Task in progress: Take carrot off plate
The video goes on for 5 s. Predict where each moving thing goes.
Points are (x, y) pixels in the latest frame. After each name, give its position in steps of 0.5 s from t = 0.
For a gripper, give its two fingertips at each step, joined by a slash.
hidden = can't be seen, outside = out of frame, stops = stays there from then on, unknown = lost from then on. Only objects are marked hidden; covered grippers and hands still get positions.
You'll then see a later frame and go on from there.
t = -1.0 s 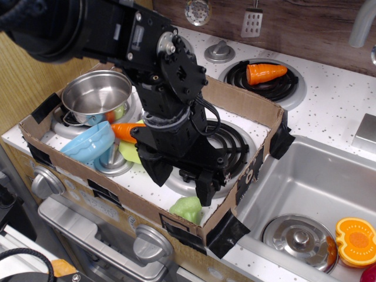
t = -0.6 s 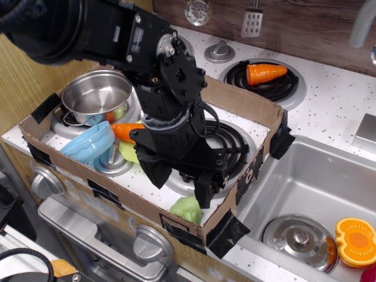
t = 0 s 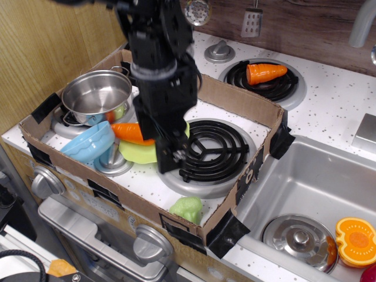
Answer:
orange toy carrot with green stem: (145, 134) (145, 134) (145, 134) (145, 134) (146, 135) (150, 128) (171, 112) (211, 101) (228, 117) (210, 136) (193, 152)
black robot gripper: (150, 143)/(169, 171) (149, 121)/(143, 145) (147, 116)/(133, 142) (146, 124)/(129, 149) (142, 129)/(132, 146) (148, 122)/(139, 139) (165, 107)/(162, 123) (205, 97)/(209, 113) (220, 113)/(236, 127) (201, 132)/(219, 150) (182, 148)/(201, 166)

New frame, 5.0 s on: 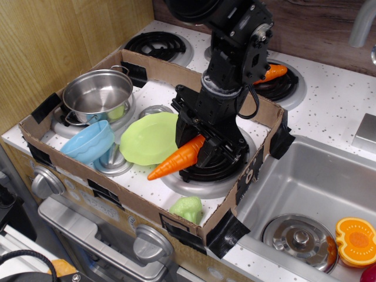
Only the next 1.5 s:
orange toy carrot with green stem: (193, 152) (205, 154) (210, 155) (210, 156)
black robot gripper: (182, 148)/(201, 166) (193, 152)/(213, 169) (193, 150)/(224, 178) (186, 130)/(214, 164)

